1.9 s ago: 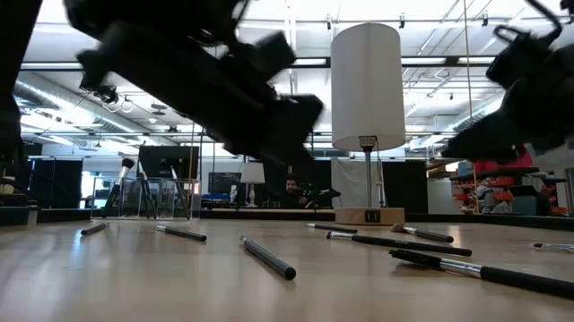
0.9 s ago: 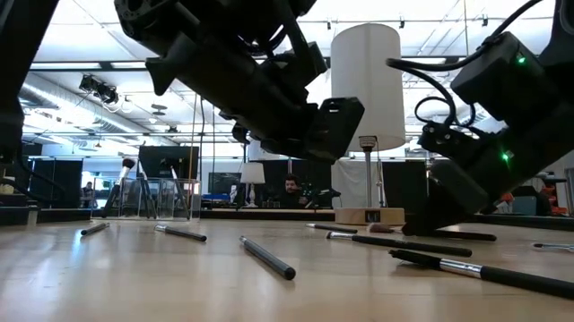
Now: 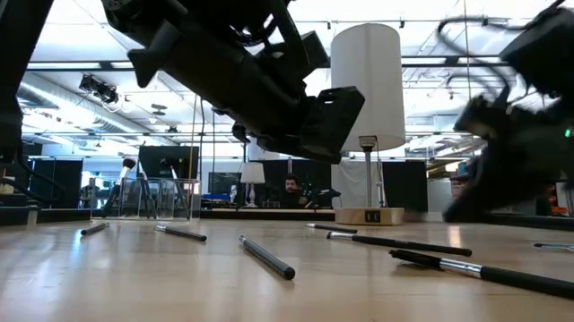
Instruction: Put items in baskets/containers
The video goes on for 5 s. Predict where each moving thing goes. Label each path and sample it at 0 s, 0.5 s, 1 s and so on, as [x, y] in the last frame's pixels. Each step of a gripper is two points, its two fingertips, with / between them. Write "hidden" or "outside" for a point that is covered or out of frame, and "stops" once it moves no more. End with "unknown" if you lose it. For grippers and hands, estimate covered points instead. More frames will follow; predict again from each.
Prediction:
makeup brush with brown bristles: [466, 218] hidden hidden hidden hidden hidden hidden hidden [183, 114] [153, 104] [127, 131]
robot's left gripper: [331, 160]/[335, 161] [425, 91]/[430, 87] [457, 12]/outside outside outside outside outside [321, 105]/[322, 105] [194, 103]/[195, 104] [164, 90]/[165, 90] [138, 116]/[139, 117]
robot's right gripper: [442, 218]/[441, 218] [519, 40]/[516, 42] outside outside outside/[533, 0] [527, 7]/[522, 10] [534, 47]/[496, 71] [519, 81]/[481, 104] [514, 81]/[478, 103] [514, 81]/[478, 102] [530, 76]/[490, 99]

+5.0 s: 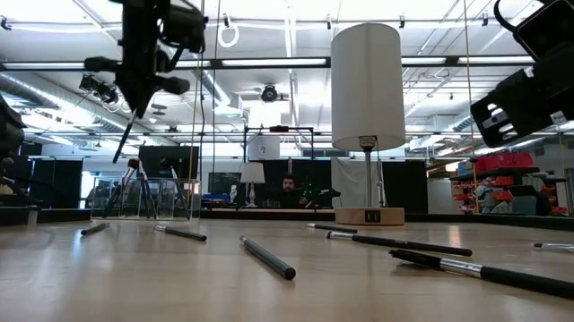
makeup brush with brown bristles: [127, 131] [114, 165] [114, 183] [114, 185] [120, 185] stops
slim black and silver makeup brush: [570, 247] [570, 247] [570, 247] [570, 247] [570, 247] [570, 247] [570, 247] [567, 249] [563, 251] [564, 256] [567, 259]
robot's left gripper: [138, 116]/[139, 117] [121, 148]/[122, 148] [121, 167]/[124, 167] [114, 166]/[123, 168] [109, 147]/[125, 150] [184, 107]/[195, 103] [276, 110]/[286, 106] [302, 152]/[314, 149] [304, 150]/[316, 147] [306, 148]/[318, 144] [314, 147]/[326, 142]
robot's right gripper: [530, 76]/[490, 99] [526, 56]/[486, 82] [526, 56]/[486, 82] [526, 56]/[486, 82] [512, 61]/[477, 86] [507, 30]/[472, 58] [467, 116]/[445, 133] outside/[554, 209] outside/[566, 249] outside outside/[570, 263]

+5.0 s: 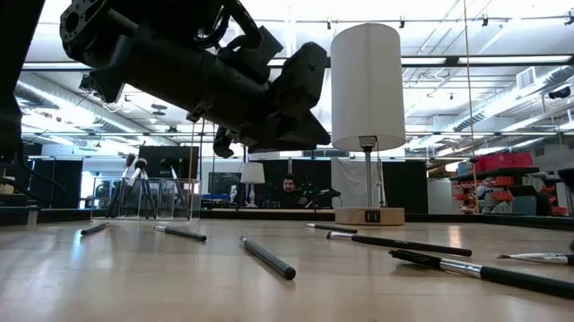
slim black and silver makeup brush: [567, 259] [565, 259] [556, 256] [554, 255] [534, 196] hidden hidden hidden hidden hidden hidden
robot's left gripper: [314, 147]/[326, 142] [322, 147]/[334, 141] [323, 146]/[335, 139] [322, 145]/[334, 138] [322, 143]/[334, 137] [371, 67]/[379, 53] outside outside outside outside [304, 53]/[305, 53]
robot's right gripper: outside/[570, 263] outside/[546, 278] [544, 289]/[529, 282] [547, 290]/[546, 289] [499, 200]/[498, 200] [509, 14]/[508, 15] outside outside outside outside [498, 8]/[482, 28]

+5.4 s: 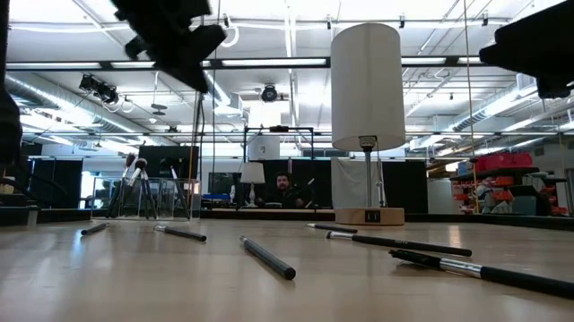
slim black and silver makeup brush: [199, 116] [164, 147] [171, 171] [174, 184] stops
robot's left gripper: [204, 91]/[205, 91] [166, 121]/[167, 121] [177, 147]/[178, 147] [175, 158]/[177, 158] [162, 160]/[170, 159] [175, 143]/[186, 141] [223, 91]/[228, 86] [196, 115]/[197, 112] [78, 193]/[79, 193] [90, 189]/[109, 189] [99, 218]/[124, 221]
robot's right gripper: [493, 40]/[479, 56] [469, 49]/[457, 65] [462, 50]/[451, 66] [463, 49]/[451, 66] [463, 49]/[451, 66] [462, 50]/[451, 67] [452, 72]/[443, 86] [450, 73]/[442, 87] [449, 74]/[440, 88] [445, 86]/[437, 99] [446, 93]/[439, 106]

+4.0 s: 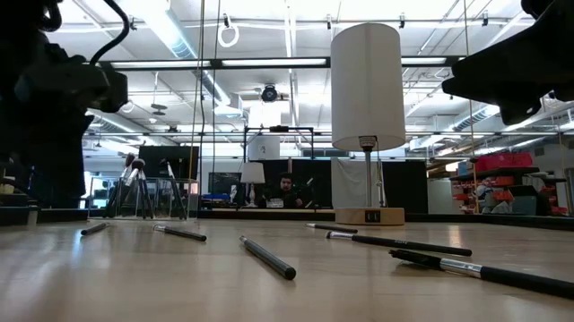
slim black and silver makeup brush: [95, 229] [96, 229] [97, 229] [97, 229] [96, 229] [92, 228] [82, 230] [68, 232] [66, 233] [69, 234] [72, 234]
robot's left gripper: [78, 193]/[79, 193] [90, 189]/[109, 189] [99, 218]/[124, 221] [87, 225]/[109, 228] [87, 229]/[107, 229] [101, 229]/[113, 231] [99, 233]/[100, 233] [81, 233]/[82, 233] [79, 233]/[82, 232] [94, 229]/[102, 231] [101, 237]/[106, 241]
robot's right gripper: [449, 74]/[440, 88] [445, 86]/[437, 99] [446, 93]/[439, 106] stops

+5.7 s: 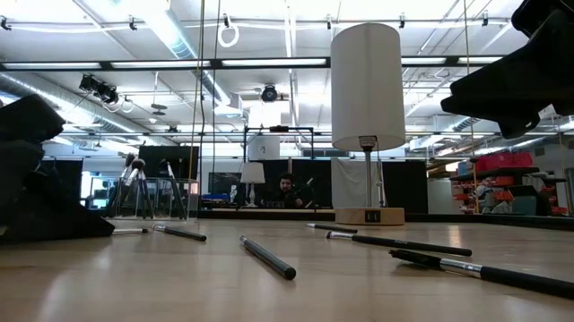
slim black and silver makeup brush: [73, 234] [81, 207] [180, 123] [278, 38] hidden hidden hidden [345, 105] [338, 115] [340, 117] [338, 121]
robot's left gripper: [94, 240]/[95, 241] [120, 202]/[120, 202] [187, 156]/[188, 155] [306, 38]/[307, 35] outside outside outside [330, 90]/[342, 78] [368, 110]/[380, 105] [382, 92]/[385, 91] [313, 149]/[313, 149]
robot's right gripper: [448, 92]/[440, 106] [445, 93]/[438, 106] [436, 97]/[430, 112] [368, 90]/[360, 105] outside/[358, 23] outside outside [376, 48]/[376, 48] [366, 48]/[366, 49] [371, 58]/[370, 58] [407, 71]/[403, 76]

